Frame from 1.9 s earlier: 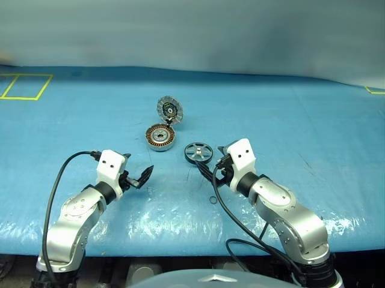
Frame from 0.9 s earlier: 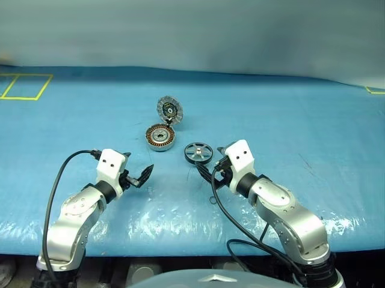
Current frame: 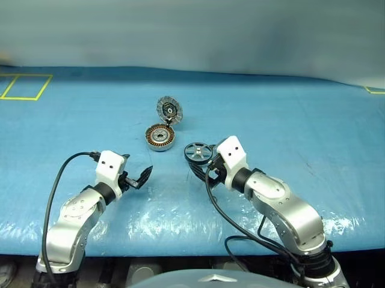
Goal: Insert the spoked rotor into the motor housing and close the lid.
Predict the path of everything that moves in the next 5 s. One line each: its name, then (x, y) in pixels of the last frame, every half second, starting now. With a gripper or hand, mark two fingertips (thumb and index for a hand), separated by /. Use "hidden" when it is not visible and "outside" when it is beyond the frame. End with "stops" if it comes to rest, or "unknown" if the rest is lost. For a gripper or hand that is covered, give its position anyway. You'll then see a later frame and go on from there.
motor housing with copper coils: (160, 137) (159, 138) (157, 139) (158, 147) (158, 155) (157, 170) (156, 182) (157, 179) (158, 179) stops
round motor lid: (170, 110) (168, 110) (167, 110) (165, 118) (162, 127) (159, 138) (154, 148) (156, 147) (157, 147) (158, 146) (160, 146)
left gripper: (130, 155)/(153, 165) (133, 155)/(156, 166) (134, 173)/(159, 183) (123, 176)/(150, 185) (113, 178)/(141, 187) (118, 174)/(144, 188) (129, 172)/(152, 193) (135, 166)/(159, 184) (149, 171)/(170, 193) (153, 171)/(174, 191) (150, 173)/(171, 193)
right gripper: (188, 163)/(210, 146) (168, 152)/(183, 133) (147, 154)/(160, 131) (149, 161)/(159, 137) (150, 167)/(158, 144) (151, 188)/(158, 157) (151, 207)/(155, 167) (156, 194)/(167, 164) (190, 178)/(211, 160) (201, 193)/(221, 177) (209, 195)/(218, 187)

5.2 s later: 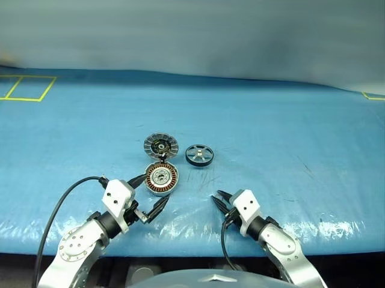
small metal ring washer: (215, 200) (204, 194) (162, 173) (157, 174) (156, 175) (157, 176) (158, 176) (158, 177) (158, 177) hidden hidden
left gripper: (149, 173)/(170, 194) (145, 175)/(168, 192) (135, 178)/(161, 191) (135, 182)/(161, 194) (135, 184)/(161, 195) (135, 185)/(161, 196) (135, 186)/(161, 197) stops
right gripper: (212, 196)/(217, 191) (202, 197)/(208, 190) (161, 176)/(165, 169) (154, 177)/(159, 170) stops

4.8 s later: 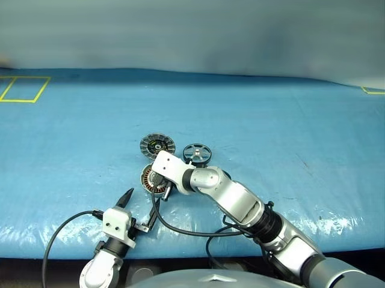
spoked rotor: (197, 155) (197, 155) (197, 155) (197, 155) (197, 155) (197, 155) (198, 156) (207, 157) (168, 173) (161, 177) (161, 177)
right gripper: (155, 179)/(159, 170) (156, 178)/(161, 169) (187, 162)/(191, 154) (197, 155)/(202, 148) (192, 155)/(198, 148) (189, 157)/(196, 151) (190, 158)/(196, 152) (203, 160)/(207, 154) (166, 176)/(169, 169) (159, 180)/(161, 173) (161, 186)/(165, 170)

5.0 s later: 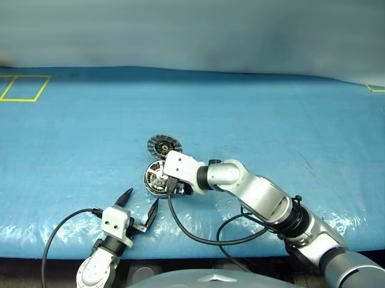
round motor lid: (165, 147) (165, 147) (164, 146) (160, 155) (158, 172) (158, 176) (158, 175) hidden (161, 146) stops
right gripper: (161, 186)/(165, 170) (184, 173)/(187, 166) (180, 148)/(182, 145) (164, 149)/(165, 147) (153, 173)/(154, 171) (152, 183)/(164, 166) (154, 185)/(171, 160) (155, 187)/(172, 163) (167, 182)/(185, 161) (169, 180)/(186, 158) (188, 154)/(193, 147)
human hand: outside outside outside outside outside (231, 119)/(230, 114) (192, 150)/(174, 141) (167, 185)/(131, 173) (159, 150)/(148, 141) (248, 145)/(249, 138) outside

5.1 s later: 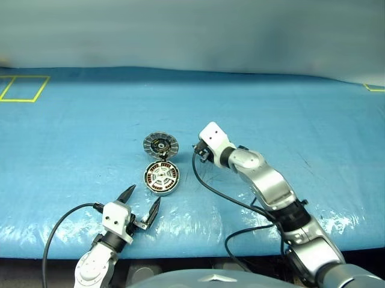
motor housing with copper coils: (161, 178) (161, 178) (159, 179) (157, 179) (155, 179) stops
round motor lid: (161, 146) (159, 146) (154, 158) (151, 166) (151, 171) (151, 175) (151, 176) stops
right gripper: (192, 148)/(194, 145) (170, 137)/(171, 134) (154, 154)/(156, 152) (150, 165)/(153, 156) (147, 177)/(151, 160) (143, 190)/(149, 163) (144, 190)/(151, 163) (143, 192)/(150, 163) (142, 193)/(150, 163) (139, 192)/(146, 164) (141, 188)/(147, 163)

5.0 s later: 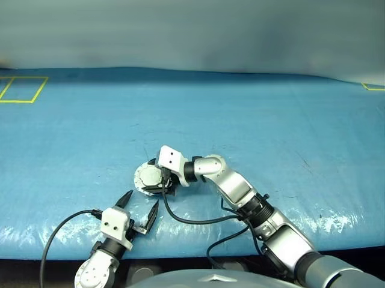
motor housing with copper coils: (153, 179) (154, 178) (155, 178) (155, 178) (155, 178) (155, 175) (154, 172) (156, 168) (161, 166) (169, 161) (177, 160)
round motor lid: (152, 178) (153, 176) (155, 176) (155, 176) (155, 176) (154, 174) (154, 171) (156, 167) (161, 165) (169, 160) (177, 158)
right gripper: (141, 188)/(147, 163) (146, 186)/(149, 163) (149, 187)/(148, 164) (149, 186)/(148, 164) (151, 188)/(147, 166) (152, 185)/(146, 164) (149, 180)/(147, 159) (148, 174)/(150, 155) (154, 173)/(158, 155) (161, 164)/(172, 151) (164, 156)/(180, 149)

